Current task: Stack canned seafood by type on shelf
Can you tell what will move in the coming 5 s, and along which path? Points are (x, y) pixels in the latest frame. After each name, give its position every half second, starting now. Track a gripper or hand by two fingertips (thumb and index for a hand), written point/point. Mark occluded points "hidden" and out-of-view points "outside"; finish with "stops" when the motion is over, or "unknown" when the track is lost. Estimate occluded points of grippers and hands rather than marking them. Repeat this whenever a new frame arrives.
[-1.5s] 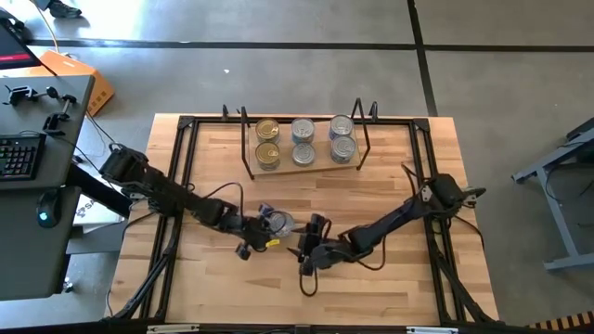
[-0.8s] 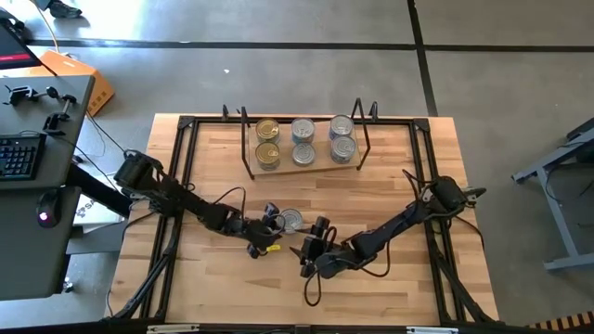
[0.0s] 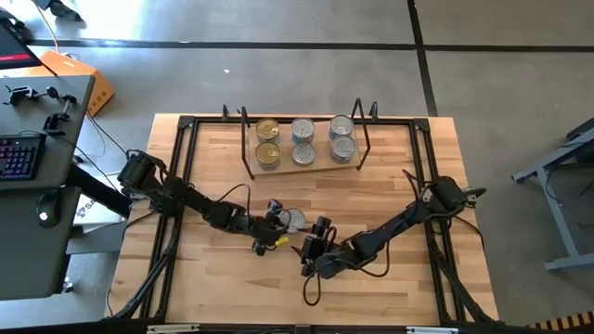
silver can with blue label: (294, 221) (291, 223) (289, 226) (286, 228) (291, 230) (294, 179) (303, 154) stops
robot's left gripper: (286, 228)/(284, 233) (283, 235)/(283, 235) (283, 237)/(283, 237) (283, 238)/(283, 238) (275, 232)/(274, 233) (262, 230)/(262, 231) (259, 238)/(259, 239) (259, 238)/(259, 239) (259, 237)/(259, 238) (259, 235)/(259, 236) (257, 200)/(257, 200)
robot's right gripper: (292, 246)/(297, 231) (303, 261)/(303, 245) (292, 257)/(291, 244) (289, 244)/(287, 232) (291, 239)/(291, 232) (293, 190)/(293, 185) (303, 161)/(303, 155) (303, 165)/(303, 154) (304, 163)/(305, 151) (307, 172)/(306, 160) (321, 214)/(324, 201)

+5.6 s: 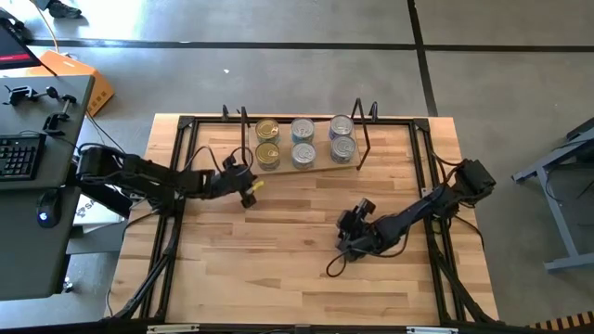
robot's left gripper: (257, 178)/(257, 178) (254, 166)/(254, 166) (254, 182)/(254, 182) (252, 204)/(252, 204) (266, 208)/(266, 208) (261, 198)/(261, 198) (241, 182)/(241, 182) (233, 195)/(233, 195) stops
robot's right gripper: (337, 224)/(344, 212) (336, 222)/(344, 210) (350, 222)/(357, 211) (346, 227)/(353, 217) (349, 223)/(347, 217) (367, 210)/(367, 209) (370, 212)/(370, 211) (369, 207)/(369, 206) (370, 202)/(370, 201) (376, 210)/(376, 209) (384, 227)/(384, 226)

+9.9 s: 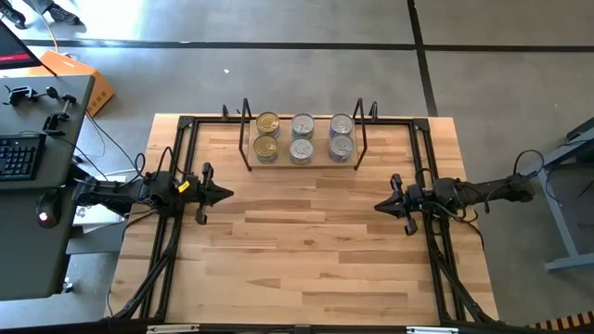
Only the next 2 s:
human hand: outside outside (11, 224)/(24, 219) (37, 194)/(49, 191) (39, 195)/(54, 192)

